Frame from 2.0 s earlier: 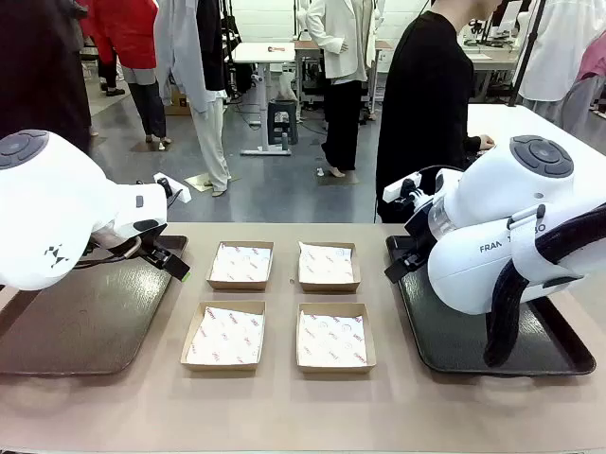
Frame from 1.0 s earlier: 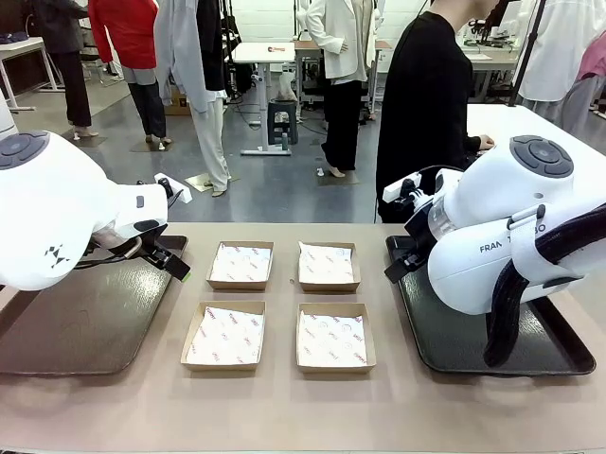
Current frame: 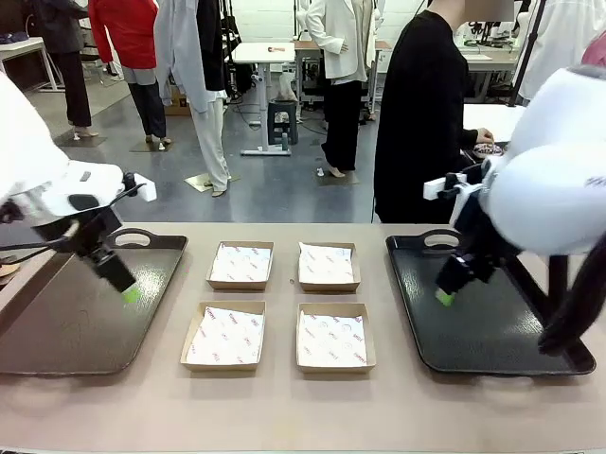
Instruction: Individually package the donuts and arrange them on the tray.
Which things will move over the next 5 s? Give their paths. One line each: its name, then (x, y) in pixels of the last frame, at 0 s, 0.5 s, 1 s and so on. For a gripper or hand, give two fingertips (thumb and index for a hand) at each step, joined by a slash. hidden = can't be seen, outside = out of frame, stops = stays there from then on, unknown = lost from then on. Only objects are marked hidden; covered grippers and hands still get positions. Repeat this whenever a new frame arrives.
small black serving tray: (498, 164) (496, 159) (488, 158) (455, 166) (409, 168) (342, 161) (308, 164) (292, 176) (286, 180) (276, 188) (271, 195)
yellow frosted donut: hidden hidden (463, 155) (422, 157) (375, 154) (317, 146) (290, 147) (276, 156) (265, 160) (251, 168) (244, 174)
red frosted donut: hidden hidden (501, 159) (451, 166) (393, 166) (323, 159) (284, 159) (266, 170) (257, 177) (245, 187) (240, 194)
purple sprinkled donut: (488, 151) (481, 147) (471, 144) (446, 150) (409, 152) (353, 148) (327, 151) (317, 162) (311, 164) (298, 170) (293, 175)
chocolate sprinkled donut: hidden hidden (504, 148) (472, 160) (426, 165) (359, 162) (322, 165) (308, 177) (304, 182) (295, 190) (291, 196)
hand on the left: outside outside (479, 163)/(475, 173) (419, 166)/(415, 174) (357, 163)/(352, 169) (292, 151)/(286, 157) (258, 151)/(252, 155) (241, 161)/(234, 165) (227, 167)/(220, 172) (210, 176)/(202, 182) (203, 184)/(195, 190)
hand on the right: (490, 142)/(494, 140) (494, 140)/(498, 136) (493, 141)/(498, 137) (480, 153)/(486, 152) (449, 161)/(456, 162) (392, 160)/(399, 163) (362, 166)/(369, 171) (354, 179)/(361, 184) (353, 179)/(361, 186) (345, 184)/(353, 191) (341, 188)/(349, 193)
robot's left gripper: (135, 294)/(110, 271) (113, 311)/(91, 287) (130, 307)/(115, 293) (131, 235)/(145, 259) (95, 228)/(109, 263) (58, 238)/(70, 276) (29, 239)/(40, 279) (20, 241)/(30, 281) stops
robot's right gripper: (476, 278)/(440, 298) (507, 287)/(468, 305) (497, 285)/(463, 280) (506, 276)/(490, 241) (555, 291)/(548, 252) (575, 304)/(580, 265) outside outside stops

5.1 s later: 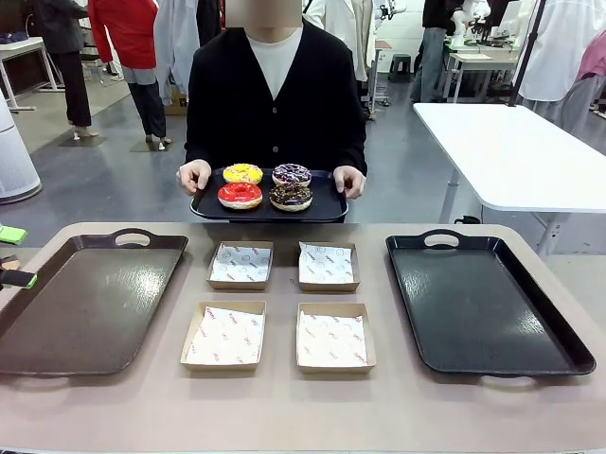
small black serving tray: (270, 196) (276, 194) (283, 193) (289, 191) (296, 185) (298, 180) (300, 177) stops
yellow frosted donut: (242, 175) (249, 174) (255, 172) (262, 170) (268, 166) (271, 162) stops
red frosted donut: (240, 196) (246, 194) (253, 192) (260, 190) (267, 184) (270, 178) (272, 175) stops
purple sprinkled donut: (292, 176) (297, 175) (303, 174) (309, 172) (314, 167) (316, 163) stops
chocolate sprinkled donut: (291, 197) (297, 196) (303, 195) (309, 192) (315, 186) (317, 181) (318, 178) stops
hand on the left: (202, 185)/(193, 191) (209, 184)/(201, 189) (216, 182)/(208, 188) (223, 180)/(216, 185) (230, 175)/(224, 180) (234, 170)/(227, 175) (236, 167)/(230, 172) stops
hand on the right: (340, 189)/(348, 194) (345, 189)/(354, 193) (351, 188)/(359, 193) (356, 187)/(364, 191) (362, 183)/(370, 187) (362, 179)/(370, 183) (362, 176)/(369, 179) stops
robot's left gripper: (20, 242)/(31, 281) (20, 242)/(31, 281) (20, 242)/(31, 281) (20, 242)/(31, 281) (68, 201)/(60, 237) (152, 169)/(121, 191) (202, 221)/(164, 223) (215, 243)/(177, 242) (219, 246)/(180, 246) stops

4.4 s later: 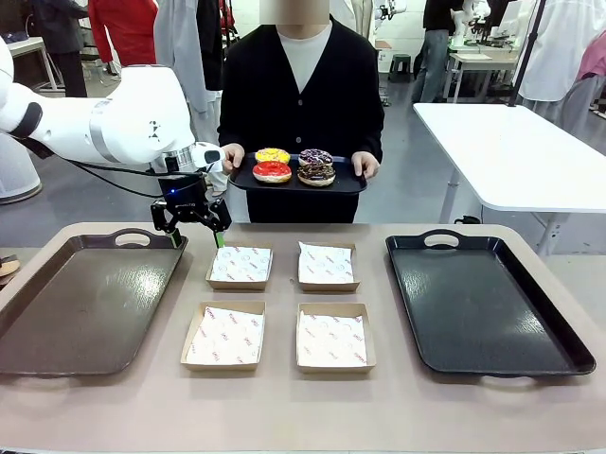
paper-lined cardboard box: (241, 265) (241, 265) (241, 265) (240, 265) (239, 265) (239, 266) (242, 265) (225, 226) stops
hand on the left: (237, 165)/(231, 169) (237, 165)/(231, 170) (237, 165)/(232, 170) (238, 165)/(232, 170) (238, 165)/(232, 170) (238, 165)/(232, 170) (239, 164)/(232, 169) (237, 165)/(231, 170) (244, 162)/(240, 166) (256, 159)/(266, 156) (255, 155)/(268, 154)
robot's left gripper: (219, 246)/(180, 245) (220, 247)/(181, 247) (232, 255)/(194, 253) (225, 259)/(205, 257) (218, 260)/(211, 260) (216, 260)/(213, 260) (216, 256)/(216, 256) (199, 216)/(199, 216) (194, 211)/(193, 211) stops

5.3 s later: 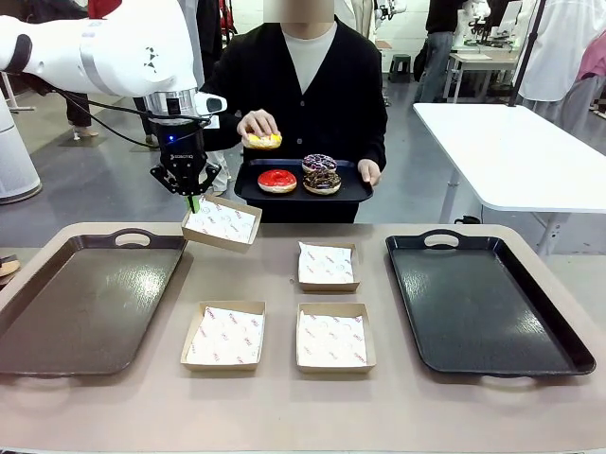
yellow frosted donut: (262, 140) (255, 173) (223, 221) (228, 226) (229, 229) (208, 228) (185, 229) (167, 234) (150, 238) (143, 240) (142, 241)
paper-lined cardboard box: (222, 223) (222, 223) (222, 223) (222, 225) (221, 227) (199, 226) (174, 228) (156, 233) (138, 237) (131, 239) (130, 240)
hand on the left: (246, 141)/(260, 136) (233, 167)/(249, 167) (199, 218)/(210, 225) (223, 183)/(222, 189) (230, 176)/(225, 182) (228, 180)/(224, 187) (229, 177)/(225, 185) (230, 174)/(226, 181) (231, 170)/(228, 177) (232, 167)/(229, 175) (233, 165)/(230, 173)
robot's left gripper: (194, 210)/(194, 210) (194, 210)/(194, 210) (194, 210)/(194, 210) (194, 210)/(194, 210) (194, 210)/(194, 210) (179, 211)/(178, 211) (115, 206)/(115, 206) (103, 223)/(103, 223) stops
robot's right gripper: outside outside outside outside outside (582, 258)/(593, 217) (512, 180)/(491, 142) (439, 198)/(403, 179) (409, 220)/(372, 210) (414, 211)/(376, 200) (414, 212)/(376, 202)

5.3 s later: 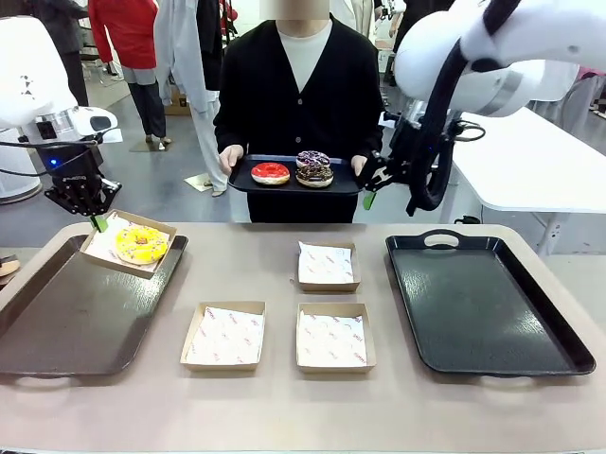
yellow frosted donut: (141, 244) (135, 251) (137, 253) (138, 254) (142, 253) (144, 255) (146, 256) (147, 258) (145, 261) stops
paper-lined cardboard box: (129, 244) (123, 250) (126, 253) (127, 253) (132, 253) (134, 254) (136, 255) (138, 257) (136, 262) stops
robot's left gripper: (101, 230)/(101, 230) (95, 237)/(95, 237) (100, 239)/(100, 239) (101, 240)/(101, 240) (104, 239)/(104, 239) (110, 234)/(109, 234) (111, 242)/(111, 242) (112, 243)/(112, 243) (121, 244)/(106, 244) (124, 243)/(105, 243) (130, 237)/(95, 237)
robot's right gripper: (407, 215)/(366, 208) (390, 229)/(350, 224) (386, 234)/(346, 232) (381, 236)/(342, 233) (381, 241)/(342, 238) (376, 255)/(338, 251) (372, 260)/(335, 257) (372, 258)/(335, 256) (357, 264)/(347, 263) (356, 264)/(349, 263) (353, 263)/(352, 263)

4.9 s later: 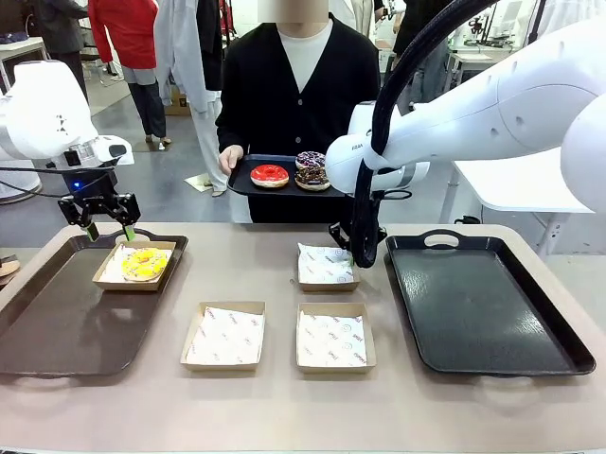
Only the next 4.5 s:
purple sprinkled donut: (312, 162) (312, 163) (313, 162) (314, 160) (315, 159) (314, 155) (312, 147) (313, 145) (324, 169) (335, 194)
paper-lined cardboard box: (328, 267) (327, 267) (337, 245) (344, 230) (343, 217) (341, 210) stops
hand on the left: (232, 166)/(229, 173) (233, 166)/(230, 174) (233, 166)/(230, 173) (233, 163)/(230, 171) (249, 146)/(243, 157) (270, 137)/(269, 147) (290, 140)/(299, 144) (304, 146)/(321, 145) (295, 160)/(311, 158) (286, 174)/(301, 171)
robot's left gripper: (129, 238)/(97, 239) (132, 237)/(93, 238) (134, 232)/(97, 241) (112, 207)/(95, 238) (58, 206)/(59, 250) (51, 222)/(49, 265) (44, 228)/(40, 271) stops
robot's right gripper: (353, 263)/(352, 263) (353, 261)/(352, 260) (362, 236)/(361, 236) (375, 219)/(374, 219) (373, 209)/(373, 209) (370, 198)/(369, 198) stops

